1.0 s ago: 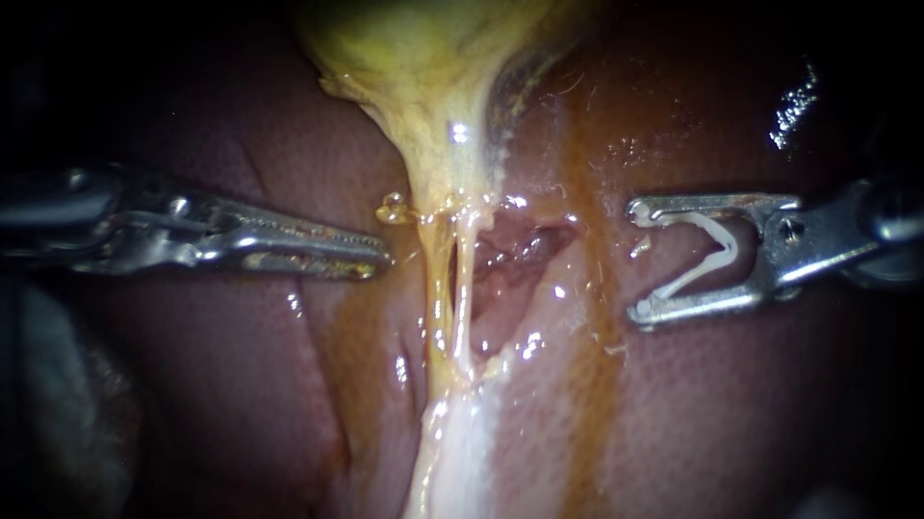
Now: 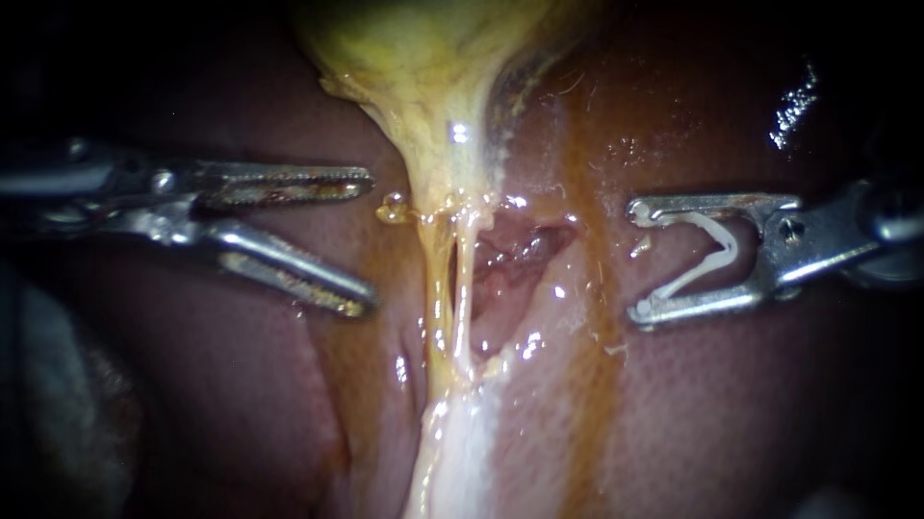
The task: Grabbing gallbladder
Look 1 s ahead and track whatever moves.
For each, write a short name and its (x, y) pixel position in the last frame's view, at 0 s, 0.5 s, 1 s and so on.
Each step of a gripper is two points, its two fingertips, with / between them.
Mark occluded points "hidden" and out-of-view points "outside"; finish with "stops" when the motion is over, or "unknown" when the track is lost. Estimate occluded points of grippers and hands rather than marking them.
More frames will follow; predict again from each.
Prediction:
left gripper: (371, 180)/(372, 304) (419, 180)/(426, 264) (453, 212)/(450, 231)

